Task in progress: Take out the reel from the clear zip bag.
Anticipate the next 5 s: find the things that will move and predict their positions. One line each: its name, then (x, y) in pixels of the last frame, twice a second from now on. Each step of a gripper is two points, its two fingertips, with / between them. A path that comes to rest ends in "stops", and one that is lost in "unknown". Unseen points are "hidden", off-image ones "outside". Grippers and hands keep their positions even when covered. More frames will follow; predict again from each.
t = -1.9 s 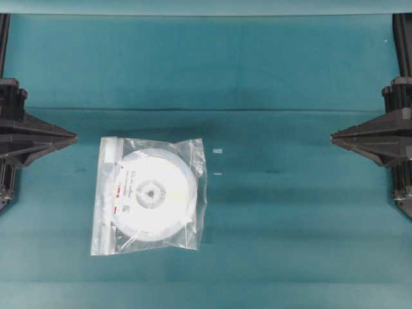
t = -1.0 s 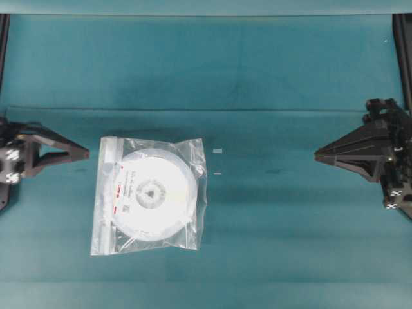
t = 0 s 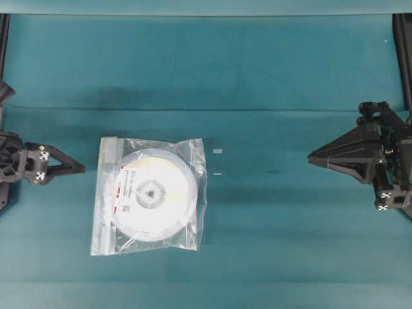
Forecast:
robot's left gripper: (78, 162)/(87, 168) (79, 165)/(94, 173) (89, 174)/(104, 184) (104, 178)/(119, 187) (109, 180)/(112, 182) (109, 178)/(110, 178) stops
robot's right gripper: (315, 157)/(315, 155) (315, 157)/(315, 155) (315, 157)/(315, 155) (315, 157)/(315, 155) (316, 159)/(315, 157) (299, 169)/(300, 167) (239, 192)/(258, 179) (211, 197)/(234, 185) (196, 197)/(219, 186) (189, 192)/(213, 183) (183, 192)/(207, 182)

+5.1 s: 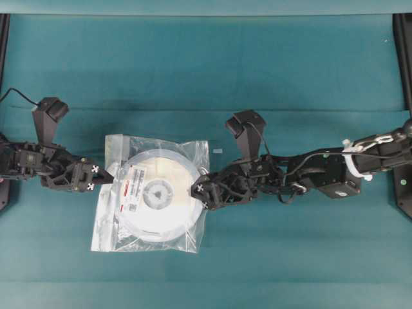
white reel: (158, 195) (155, 196) (154, 196) (153, 198) (165, 196) (191, 194) (214, 192) (239, 189) (265, 188) (273, 187) (276, 187)
robot's right gripper: (182, 192)/(206, 183) (176, 192)/(198, 183) (182, 188)/(198, 184) (191, 185)/(196, 185) (199, 185)/(204, 184) (231, 180)/(235, 180) (255, 177)/(257, 176) (279, 174)/(281, 174) (305, 174)/(307, 174) (317, 172)/(319, 172) (318, 173)/(319, 173)

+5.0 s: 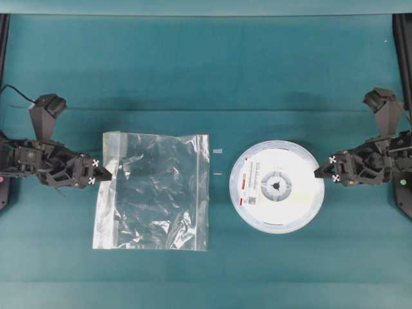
clear zip bag: (154, 191) (155, 189) (155, 187) (161, 187) stops
robot's left gripper: (111, 174)/(111, 174) (113, 170)/(114, 171) (106, 164)/(123, 172) (111, 155)/(121, 167) (90, 139)/(90, 158) (72, 130)/(66, 158) (69, 135)/(61, 173) (53, 127)/(45, 169) (50, 126)/(42, 169) (47, 124)/(39, 168) (44, 123)/(36, 167)
robot's right gripper: (318, 173)/(320, 173) (306, 172)/(320, 169) (302, 171)/(321, 166) (305, 168)/(320, 157) (311, 164)/(323, 147) (308, 175)/(313, 144) (307, 176)/(307, 135) (326, 168)/(322, 122) (336, 161)/(334, 114) stops

